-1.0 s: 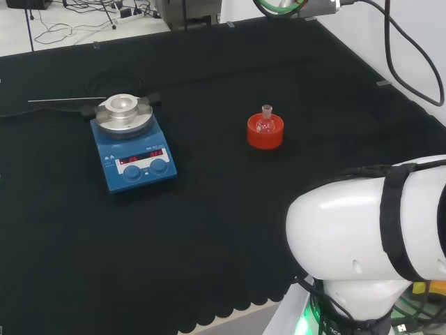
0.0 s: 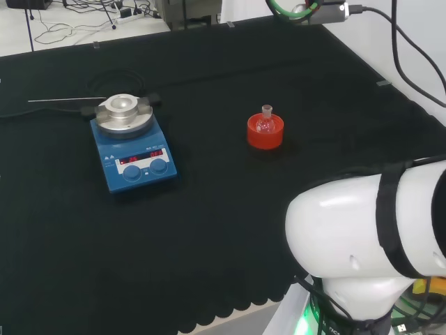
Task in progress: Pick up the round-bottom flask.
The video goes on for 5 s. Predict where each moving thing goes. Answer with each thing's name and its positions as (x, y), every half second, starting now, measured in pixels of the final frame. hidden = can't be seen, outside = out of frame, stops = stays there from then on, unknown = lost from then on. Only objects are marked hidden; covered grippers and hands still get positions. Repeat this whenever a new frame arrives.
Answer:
robot's hand: outside outside (254, 18) (267, 49) (268, 56) (259, 76) (260, 96) (263, 109) (266, 110) (270, 104) (268, 108)

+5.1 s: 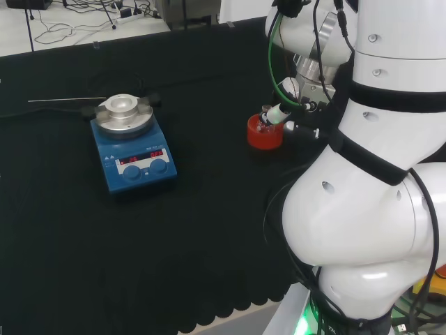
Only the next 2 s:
small glass round-bottom flask: (266, 121) (266, 121) (265, 121) (263, 113) (261, 103)
robot's hand: (268, 108) (267, 111) (266, 111) (265, 110) (257, 90)

